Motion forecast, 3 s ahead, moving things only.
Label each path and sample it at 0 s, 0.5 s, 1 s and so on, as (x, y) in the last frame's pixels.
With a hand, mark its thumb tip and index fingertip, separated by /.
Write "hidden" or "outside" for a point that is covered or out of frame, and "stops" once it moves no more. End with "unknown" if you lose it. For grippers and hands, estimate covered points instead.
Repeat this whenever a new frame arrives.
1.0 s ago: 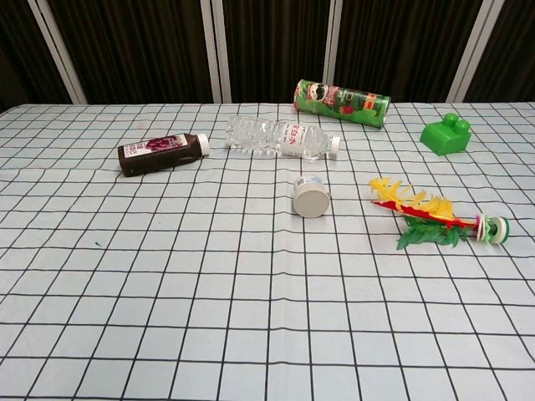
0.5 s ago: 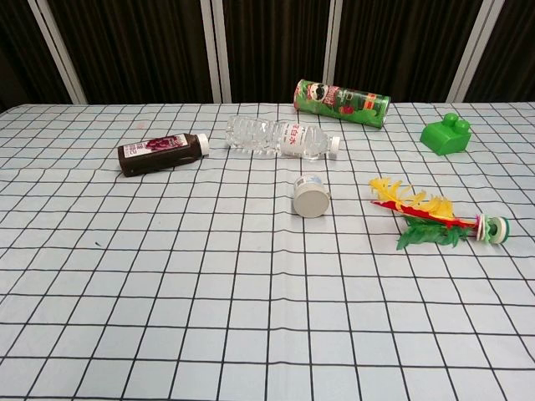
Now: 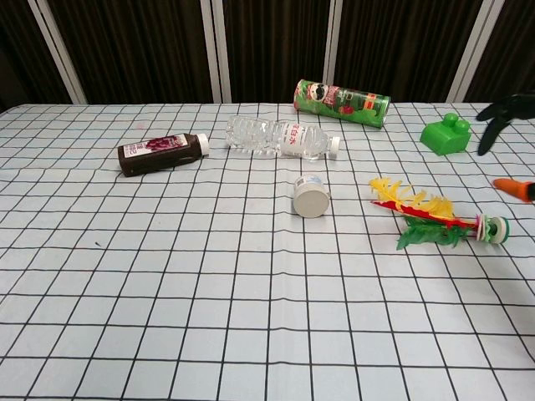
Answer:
colorful feather shuttlecock: (438, 219) (438, 219) (438, 219) (423, 219) (391, 179) (456, 185) (482, 183)
robot hand: (494, 182)/(480, 154) (377, 216)/(372, 192) (376, 209)/(375, 203) (377, 199)/(375, 197) (440, 109)/(435, 102) (489, 129)/(476, 122) outside

